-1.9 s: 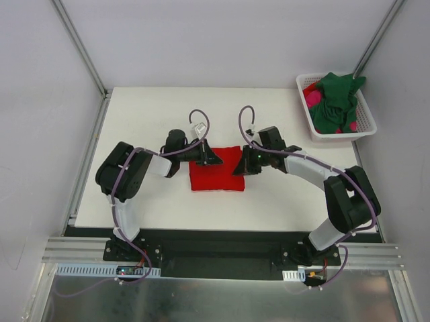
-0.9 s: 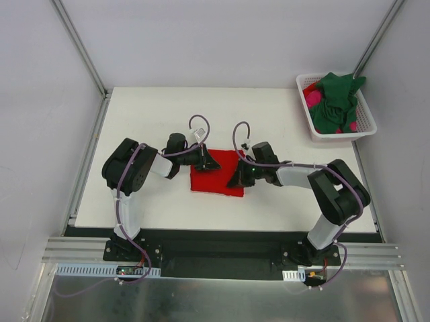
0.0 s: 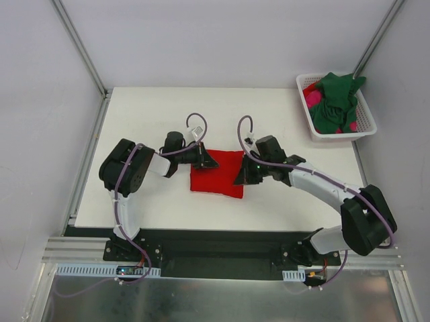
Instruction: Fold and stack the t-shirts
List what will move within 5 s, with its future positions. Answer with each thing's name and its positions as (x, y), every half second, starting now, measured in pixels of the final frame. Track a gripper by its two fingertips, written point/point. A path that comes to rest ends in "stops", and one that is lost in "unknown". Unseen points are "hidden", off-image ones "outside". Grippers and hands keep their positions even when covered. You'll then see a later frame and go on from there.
folded red t-shirt: (217, 173) (217, 173) (217, 172) (217, 173) (217, 173) (217, 174) (217, 174) (217, 174) (216, 175) (216, 175) (201, 166)
robot's left gripper: (219, 164)/(219, 164) (219, 154)/(219, 154) (220, 162)/(220, 162) (224, 186)/(224, 186) (221, 188)/(221, 188) (220, 188)/(220, 188) (223, 172)/(223, 172) (229, 180)/(229, 180) (225, 175)/(225, 175) (222, 177)/(222, 177) (206, 168)/(206, 168)
robot's right gripper: (234, 184)/(234, 184) (227, 177)/(227, 177) (225, 178)/(225, 178) (225, 178)/(225, 178) (226, 178)/(226, 178) (231, 175)/(231, 175) (236, 164)/(245, 163) (244, 171)/(255, 170) (246, 173)/(257, 173) (248, 175)/(259, 174) (250, 176)/(260, 176)

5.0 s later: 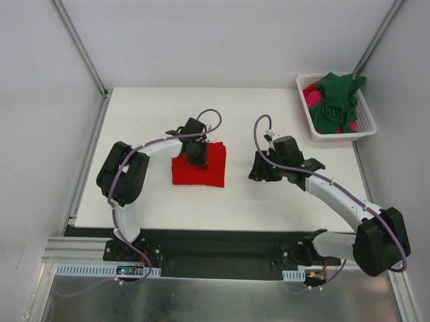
folded red t-shirt: (199, 165) (179, 150) (165, 142) (163, 140) (163, 140) (163, 140) (163, 140) (162, 138) (162, 135) stops
robot's left gripper: (204, 167)/(204, 167) (185, 150)/(185, 150) (172, 141)/(172, 141) (180, 131)/(180, 131) (186, 170)/(186, 170) (181, 170)/(181, 170) (184, 170)/(184, 170) (164, 162)/(164, 162) (154, 152)/(154, 152) (165, 151)/(165, 151) (196, 151)/(196, 151)

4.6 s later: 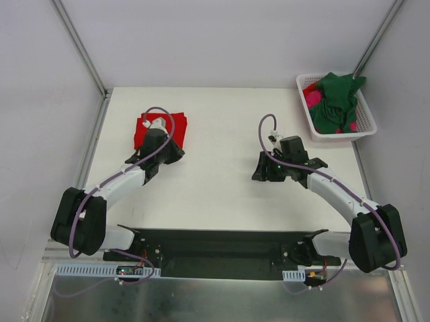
folded red t-shirt: (161, 132) (161, 132) (161, 132) (161, 132) (158, 130) (152, 127) (145, 123) (134, 115) (126, 110) (118, 105) (118, 105)
robot's left gripper: (182, 151)/(182, 151) (197, 145)/(197, 145) (188, 148)/(188, 148) (183, 148)/(183, 148) (177, 145)/(177, 145) (171, 140)/(171, 140) (161, 137)/(161, 137) (148, 129)/(148, 129) (143, 120)/(143, 120) (130, 118)/(130, 118) (134, 115)/(134, 115)

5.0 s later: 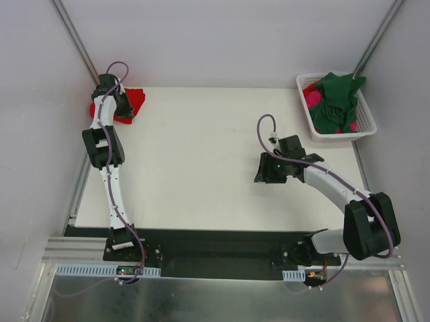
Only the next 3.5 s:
robot's left gripper: (134, 115)/(134, 115) (139, 112)/(139, 112) (144, 92)/(163, 89) (145, 132)/(167, 130) (139, 165)/(160, 161) (137, 169)/(158, 164) stops
robot's right gripper: (255, 180)/(266, 181) (257, 181)/(268, 182) (256, 177)/(272, 178) (262, 173)/(282, 172) (274, 174)/(296, 175) (280, 171)/(303, 173) stops

